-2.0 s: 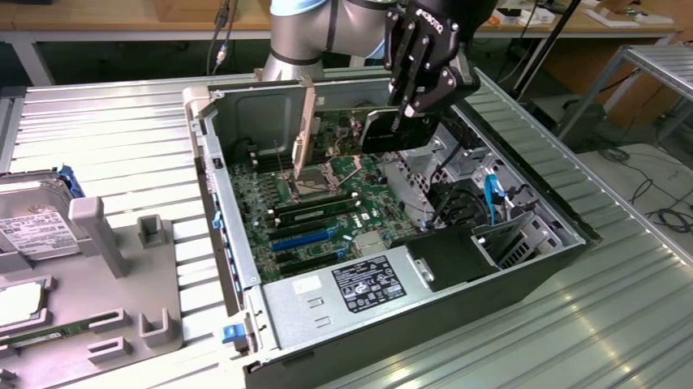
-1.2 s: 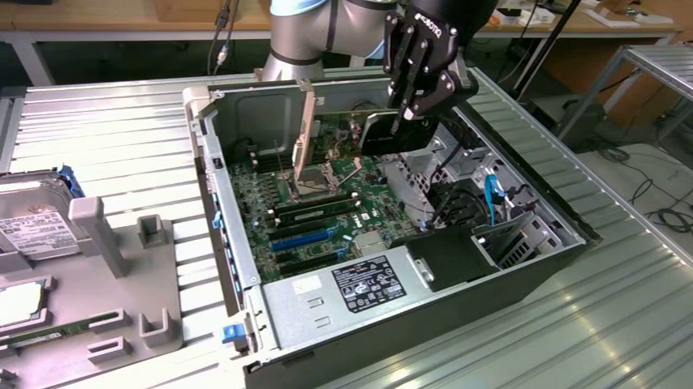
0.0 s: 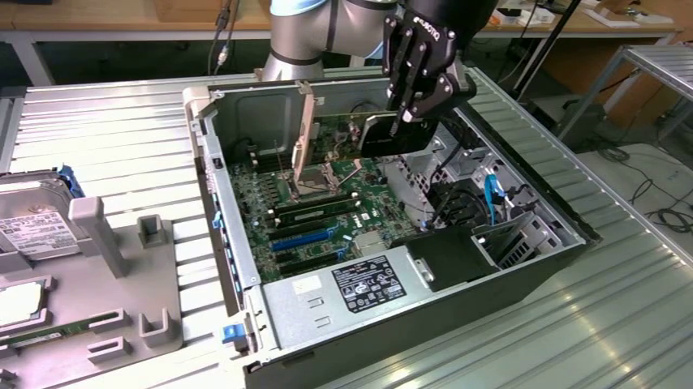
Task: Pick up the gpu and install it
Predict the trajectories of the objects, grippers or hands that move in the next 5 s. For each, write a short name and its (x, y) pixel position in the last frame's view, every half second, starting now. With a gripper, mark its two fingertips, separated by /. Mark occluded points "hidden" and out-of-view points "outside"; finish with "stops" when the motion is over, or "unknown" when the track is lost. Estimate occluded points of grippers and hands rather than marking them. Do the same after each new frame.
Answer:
graphics card: (367, 136) (367, 138) (367, 138) (366, 139) (365, 141) (365, 142) (364, 143) (363, 144) (361, 146) stops
gripper: (391, 120)/(398, 130) (391, 120)/(397, 130) (390, 121)/(397, 132) (389, 123)/(396, 133) (389, 124)/(395, 134) (388, 125)/(394, 135) (387, 126)/(393, 136) (386, 127)/(392, 137) (385, 128)/(391, 138) stops

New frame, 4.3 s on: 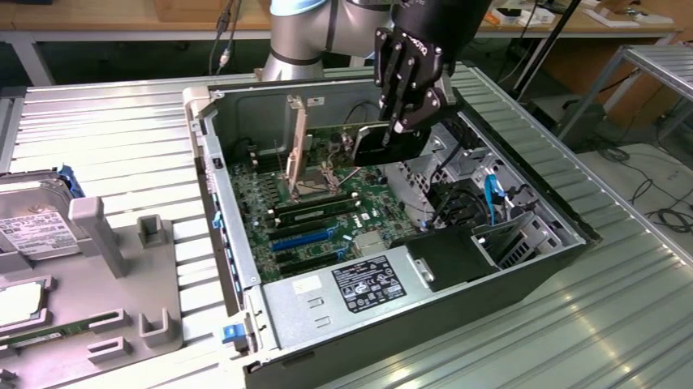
graphics card: (361, 147) (359, 148) (358, 150) (357, 151) (357, 153) (356, 154) (355, 155) (355, 157) (354, 160) stops
gripper: (384, 129)/(391, 139) (383, 131)/(389, 141) (382, 132)/(389, 143) (381, 134)/(387, 144) (381, 135)/(387, 146) (380, 137)/(386, 147) (379, 138)/(385, 148) (379, 140)/(385, 150) stops

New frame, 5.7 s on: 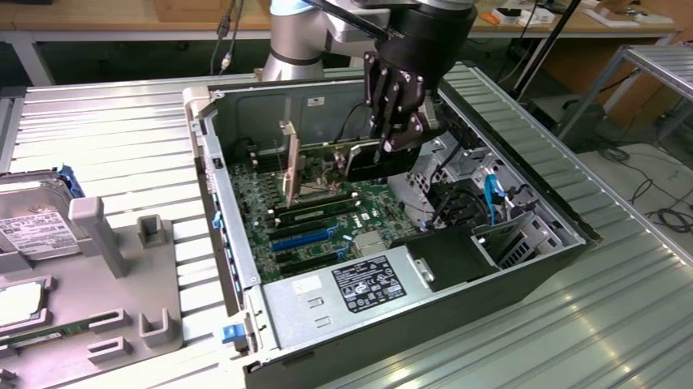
graphics card: (352, 165) (351, 166) (345, 168) (340, 169) (337, 169) (336, 170) stops
gripper: (376, 147)/(381, 157) (375, 148)/(380, 158) (368, 151)/(373, 161) (364, 152)/(370, 162) (362, 153)/(367, 163) (360, 153)/(365, 164) stops

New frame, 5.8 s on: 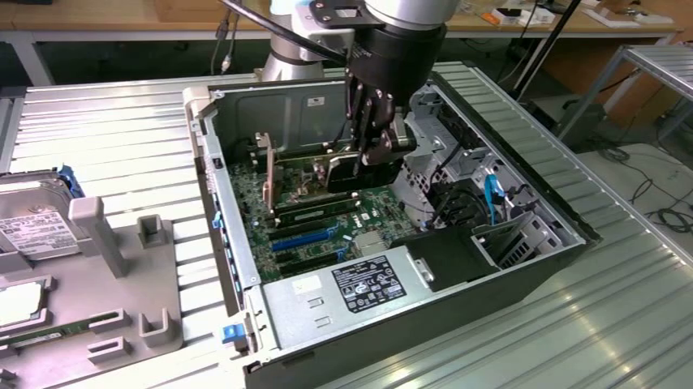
graphics card: (332, 176) (332, 180) (332, 184) (332, 188) (331, 192) (331, 197) (331, 202) stops
gripper: (357, 159)/(362, 170) (356, 163)/(360, 174) (355, 168)/(359, 178) (354, 172)/(358, 182) (353, 175)/(358, 186) (352, 181)/(357, 191) (351, 186)/(355, 196) stops

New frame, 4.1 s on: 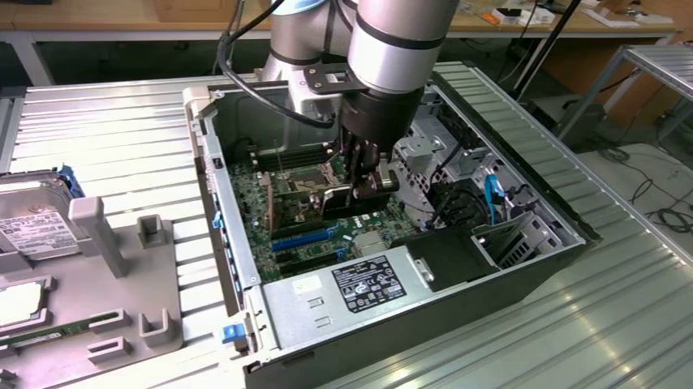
graphics card: (330, 205) (328, 205) (326, 205) (324, 205) (321, 204) (319, 204) (318, 206) (317, 207) (316, 208) stops
gripper: (350, 190)/(354, 200) (349, 190)/(353, 200) (346, 189)/(350, 199) (344, 187)/(347, 197) (340, 188)/(344, 198) (338, 190)/(342, 200) (336, 191)/(339, 201) (335, 191)/(339, 202) (335, 192)/(338, 202) stops

